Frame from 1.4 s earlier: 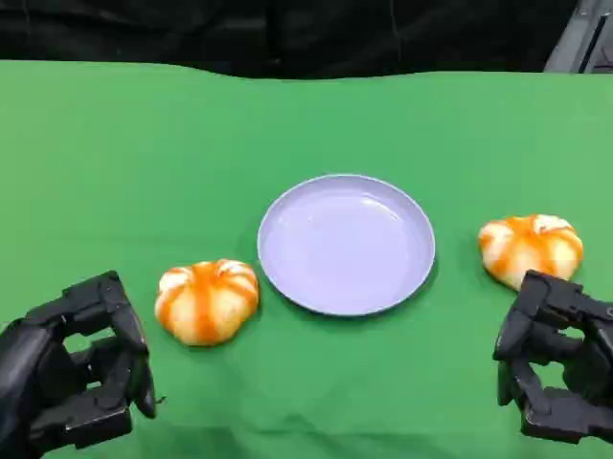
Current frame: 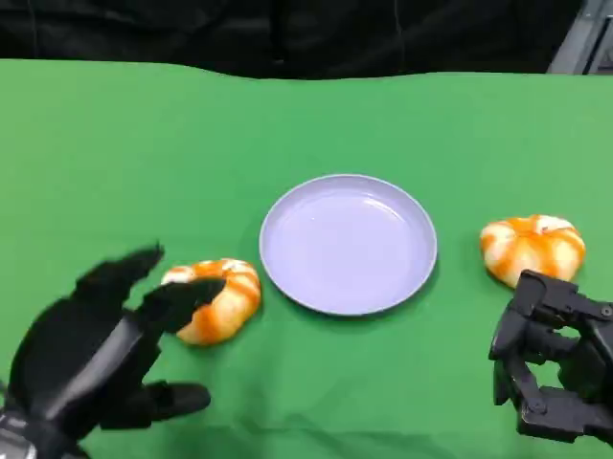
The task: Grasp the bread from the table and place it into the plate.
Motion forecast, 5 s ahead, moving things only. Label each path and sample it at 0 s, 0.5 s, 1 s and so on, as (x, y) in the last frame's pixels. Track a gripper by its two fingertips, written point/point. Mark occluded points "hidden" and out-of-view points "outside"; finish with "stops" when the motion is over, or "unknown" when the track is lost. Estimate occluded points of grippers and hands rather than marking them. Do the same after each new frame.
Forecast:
orange-striped round bread: (207, 302) (207, 302) (207, 302) (207, 302) (209, 300) (214, 271) (222, 225) (229, 180) (285, 203) (330, 224) (329, 240)
left gripper: (207, 396)/(222, 283) (211, 378)/(218, 270) (212, 365)/(210, 268) (218, 350)/(214, 268) (219, 339)/(218, 269) (222, 309)/(222, 247) (229, 263)/(229, 208) (236, 217)/(236, 170) (283, 239)/(296, 195) (322, 257)/(344, 209) (329, 258)/(338, 178)
right gripper: (508, 363)/(494, 357) (508, 365)/(495, 358) (508, 367)/(494, 360) (508, 367)/(495, 361) (509, 368)/(496, 363) (510, 370)/(497, 364) (511, 370)/(497, 364) (511, 371)/(498, 364) (506, 376)/(491, 370) (500, 381)/(485, 375) (498, 382)/(483, 375)

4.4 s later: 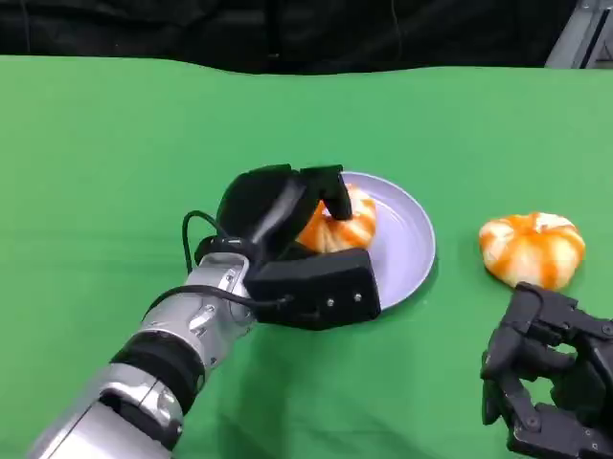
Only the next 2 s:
orange-striped round bread: (330, 221) (329, 237) (329, 253) stops
left gripper: (321, 256)/(345, 215) (328, 258)/(340, 184) (335, 259)/(334, 153) (196, 268)/(211, 252) (125, 416)/(117, 375)

